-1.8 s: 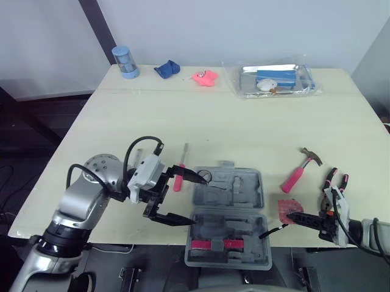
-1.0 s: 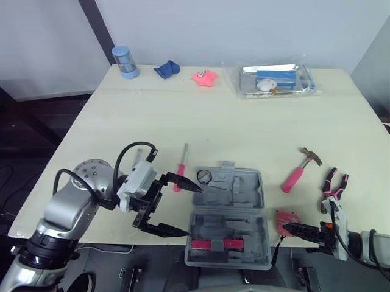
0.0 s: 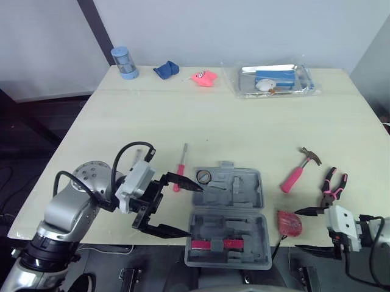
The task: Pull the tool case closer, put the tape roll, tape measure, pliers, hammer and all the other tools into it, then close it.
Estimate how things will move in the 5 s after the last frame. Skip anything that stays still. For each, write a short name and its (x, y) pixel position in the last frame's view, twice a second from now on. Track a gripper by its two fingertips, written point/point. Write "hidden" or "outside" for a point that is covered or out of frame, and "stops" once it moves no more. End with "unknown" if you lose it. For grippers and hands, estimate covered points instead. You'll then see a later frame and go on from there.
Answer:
pink tape measure: (290, 223) (290, 223) (290, 223) (289, 224) (289, 224) (290, 217) (290, 210) (281, 194) (261, 178) (251, 181) (249, 181)
left gripper: (204, 190)/(192, 235) (203, 193)/(190, 238) (203, 192)/(189, 237) (202, 192)/(189, 236) (202, 191)/(188, 235) (202, 188)/(190, 232) (202, 186)/(193, 229) (196, 179)/(191, 219) (185, 169)/(184, 205) (181, 167)/(181, 202) (183, 166)/(182, 201)
right gripper: (294, 212)/(295, 245) (289, 206)/(289, 237) (289, 207)/(289, 237) (290, 208)/(289, 237) (290, 210)/(289, 238) (291, 204)/(291, 231) (292, 198)/(292, 224) (283, 183)/(283, 206) (263, 168)/(263, 188) (253, 173)/(253, 190) (250, 171)/(249, 187)

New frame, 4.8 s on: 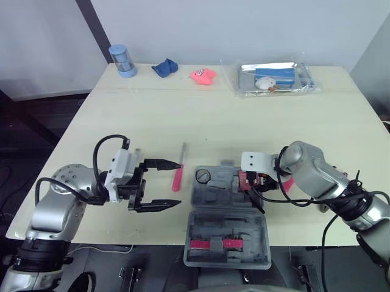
left gripper: (182, 166)/(182, 201) (184, 165)/(184, 200) (185, 165)/(186, 199) (186, 164)/(186, 199) (185, 164)/(186, 198) (179, 165)/(182, 197) (152, 165)/(163, 189) (107, 183)/(127, 194) (98, 193)/(119, 203) (120, 185)/(136, 202) (156, 173)/(164, 202)
right gripper: (250, 172)/(249, 189) (250, 169)/(249, 183) (250, 167)/(248, 177) (248, 169)/(247, 177) (246, 174)/(245, 181) (251, 174)/(249, 180) (283, 169)/(279, 174) (343, 198)/(333, 202) (369, 206)/(344, 214) (358, 197)/(332, 201) (345, 197)/(319, 195)

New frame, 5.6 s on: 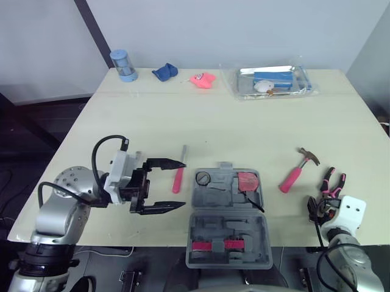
pink and black pliers: (332, 191) (332, 191) (327, 188) (328, 188) (342, 191) (307, 179) (265, 180) (236, 193) (222, 196) stops
left gripper: (186, 165)/(186, 203) (192, 166)/(190, 206) (195, 170)/(191, 210) (194, 171)/(190, 212) (195, 168)/(190, 210) (191, 167)/(185, 208) (176, 170)/(171, 209) (157, 176)/(154, 213) (154, 176)/(152, 211) (155, 176)/(152, 212) (158, 178)/(156, 214)
right gripper: (339, 198)/(310, 196) (338, 195)/(311, 190) (333, 196)/(321, 195) (333, 196)/(322, 195) (347, 201)/(336, 200) (317, 185)/(310, 190) (278, 181)/(274, 191) (252, 189)/(250, 200) (239, 191)/(238, 202) (238, 187)/(235, 205) (224, 180)/(228, 192)

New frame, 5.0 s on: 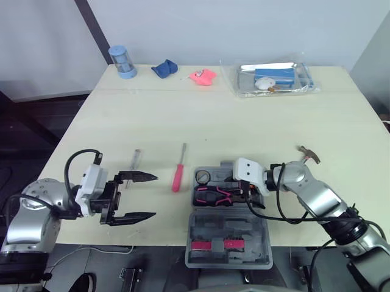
left gripper: (158, 178)/(156, 214) (161, 180)/(158, 216) (163, 184)/(162, 219) (163, 183)/(167, 214) (171, 211)/(171, 213) (139, 208)/(146, 212) (106, 205)/(122, 212) (91, 202)/(110, 211) (143, 204)/(149, 212) (175, 215)/(175, 217) (183, 216)/(183, 218)
right gripper: (224, 180)/(228, 192) (224, 187)/(226, 191) (222, 189)/(222, 192) (250, 187)/(250, 190) (275, 212)/(275, 214) (314, 213)/(306, 216) (352, 213)/(336, 219) (371, 212)/(351, 220) (313, 203)/(306, 211) (275, 210)/(275, 212) (263, 212)/(263, 214)

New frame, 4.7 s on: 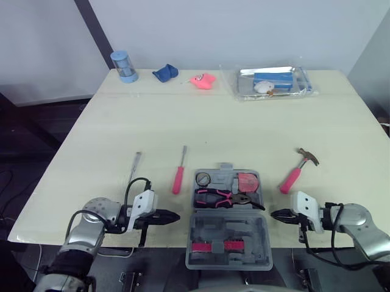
pink tape measure: (247, 182) (247, 182) (247, 182) (248, 181) (250, 178) (252, 172) (253, 167) (253, 163) (252, 161) (251, 160) (249, 158)
pink and black pliers: (222, 198) (222, 198) (222, 198) (223, 197) (225, 193) (226, 186) (228, 180) (228, 176) (228, 175) stops
grey tool case: (229, 219) (229, 219) (229, 219) (229, 218) (230, 213) (231, 206) (232, 198) (232, 194) (232, 192) stops
black tape roll: (202, 179) (202, 179) (202, 179) (203, 178) (206, 174) (208, 168) (210, 161) (210, 158) (210, 156) stops
pink utility knife: (218, 246) (218, 246) (217, 245) (218, 244) (219, 239) (219, 230) (220, 221) (221, 216) (221, 214) stops
left gripper: (180, 217)/(180, 218) (185, 215)/(185, 217) (191, 212)/(191, 214) (197, 209)/(197, 211) (199, 204)/(199, 206) (201, 196)/(201, 198) (203, 189)/(203, 190) (204, 185)/(204, 186) stops
right gripper: (271, 214)/(271, 215) (258, 211)/(258, 213) (258, 211)/(258, 213) (258, 210)/(258, 212) (259, 207)/(259, 209) (259, 201)/(259, 202) (260, 194)/(260, 196) (260, 190)/(260, 192) (259, 188)/(259, 190) (258, 186)/(258, 188) (258, 184)/(258, 186)

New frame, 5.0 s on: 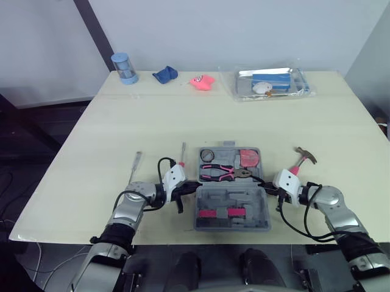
left gripper: (203, 184)/(203, 185) (203, 184)/(203, 185) (203, 184)/(203, 185) (202, 184)/(202, 185) (201, 184)/(201, 185) (200, 184)/(200, 186) (195, 184)/(196, 186) (176, 187)/(179, 189) (133, 197)/(147, 200) (89, 206)/(114, 211) (102, 190)/(126, 193)
right gripper: (258, 184)/(258, 186) (257, 183)/(257, 185) (257, 182)/(257, 184) (256, 182)/(256, 184) (255, 182)/(255, 184) (255, 183)/(255, 185) (261, 184)/(261, 186) (284, 189)/(282, 192) (332, 203)/(319, 207) (381, 217)/(356, 223) (354, 197)/(333, 211)

